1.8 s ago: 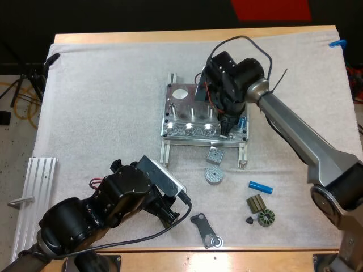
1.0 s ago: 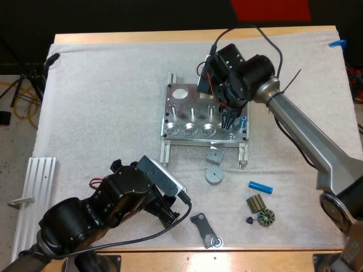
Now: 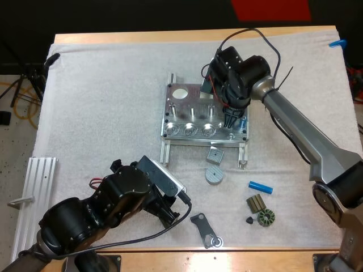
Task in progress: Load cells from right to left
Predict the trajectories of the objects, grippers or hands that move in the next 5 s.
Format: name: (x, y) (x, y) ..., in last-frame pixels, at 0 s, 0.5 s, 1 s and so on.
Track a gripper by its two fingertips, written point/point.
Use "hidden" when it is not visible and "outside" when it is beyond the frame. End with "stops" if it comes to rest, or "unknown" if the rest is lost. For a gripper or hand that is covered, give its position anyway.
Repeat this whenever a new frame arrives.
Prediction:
robot's left gripper: (158, 170)/(182, 186) (158, 168)/(181, 187) (159, 166)/(180, 189) (160, 165)/(179, 190) (176, 178)/(187, 208) stops
robot's right gripper: (233, 109)/(233, 94) (236, 105)/(241, 88) (253, 114)/(263, 98) (262, 110)/(276, 96) (287, 156)/(302, 142) (293, 188)/(310, 180) (284, 193)/(300, 186) (279, 195)/(294, 189) (274, 189)/(288, 183) (260, 182)/(274, 176) (276, 184)/(290, 176)

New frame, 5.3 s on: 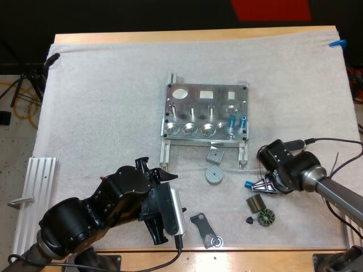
blue cylindrical battery cell: (256, 188) (250, 188) (240, 194) (234, 197) stops
robot's left gripper: (176, 178)/(188, 208) (176, 178)/(188, 208) (176, 178)/(188, 208) (176, 178)/(188, 208) (179, 177)/(185, 209) (193, 177)/(194, 208) (215, 174)/(209, 202) (229, 177)/(221, 203) (237, 181)/(228, 205) (240, 183)/(231, 206) (239, 189)/(235, 200)
robot's right gripper: (274, 186)/(288, 179) (262, 189)/(276, 182) (242, 190)/(254, 182) (235, 187)/(247, 179) (242, 184)/(254, 174) (256, 203)/(268, 192) (269, 212)/(281, 200) (271, 208)/(283, 195) stops

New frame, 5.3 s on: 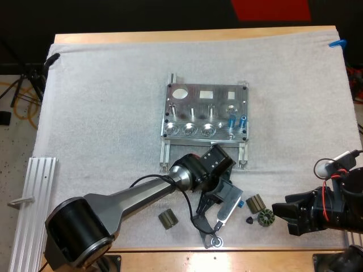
blue cylindrical battery cell: (233, 198) hidden (231, 189) (229, 183) (228, 177) (229, 176) (228, 176) (226, 175) (226, 175) (231, 176) (234, 174)
robot's left gripper: (238, 192)/(235, 199) (238, 195)/(236, 203) (232, 182)/(231, 191) (227, 173)/(226, 183) (226, 170)/(225, 180) (227, 169)/(227, 178) (227, 168)/(227, 178) (227, 168)/(226, 178) (218, 154)/(226, 185) (188, 151)/(208, 178) (164, 167)/(190, 185)
robot's right gripper: (272, 208)/(283, 195) (279, 198)/(293, 184) (280, 190)/(296, 179) (267, 183)/(284, 170) (245, 187)/(259, 175) (228, 180)/(241, 170) (226, 177)/(234, 171) (227, 176)/(232, 172) (228, 175)/(233, 170) (228, 174)/(232, 168) (239, 178)/(244, 172)

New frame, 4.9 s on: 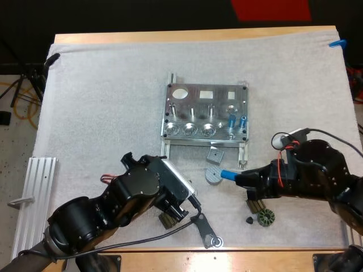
blue cylindrical battery cell: (234, 177) (231, 164) (227, 151) (224, 141) hidden hidden hidden hidden hidden hidden hidden
robot's left gripper: (168, 162)/(193, 181) (153, 177)/(179, 194) (149, 180)/(175, 197) (147, 178)/(174, 192) (153, 170)/(180, 183) stops
robot's right gripper: (236, 178)/(241, 172) (243, 180)/(248, 173) (234, 157)/(239, 149) (224, 137)/(228, 130) (232, 130)/(236, 123) (223, 112)/(227, 105) (224, 115)/(227, 107) (218, 117)/(218, 109) (220, 119)/(217, 111) (221, 116)/(219, 108) (221, 121)/(219, 113)

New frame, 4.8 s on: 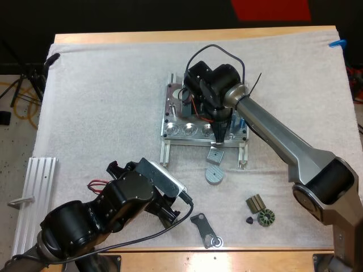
robot's right gripper: (221, 120)/(219, 112) (222, 121)/(220, 114) (222, 121)/(219, 114) (223, 121)/(221, 114) (225, 120)/(223, 113) (224, 120)/(221, 113) (218, 120)/(216, 113) (218, 120)/(216, 112) (215, 116)/(211, 101) (215, 104)/(212, 88) (214, 101)/(212, 85)

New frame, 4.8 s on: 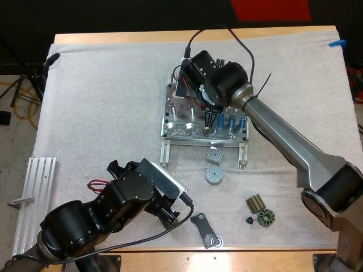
robot's left gripper: (153, 168)/(180, 184) (153, 168)/(180, 184) (153, 168)/(180, 184) (160, 158)/(185, 179) (149, 132)/(174, 153) (122, 116)/(150, 132) (108, 108)/(138, 120) (106, 111)/(136, 123) (83, 141)/(117, 155) (62, 190)/(97, 202) (64, 210)/(96, 218)
robot's right gripper: (212, 100)/(210, 84) (218, 107)/(216, 91) (219, 108)/(218, 92) (225, 108)/(231, 92) (246, 103)/(258, 88) (271, 89)/(288, 75) (292, 104)/(312, 89) (324, 144)/(346, 132) (347, 175)/outside (347, 196)/outside (339, 208)/(361, 199)

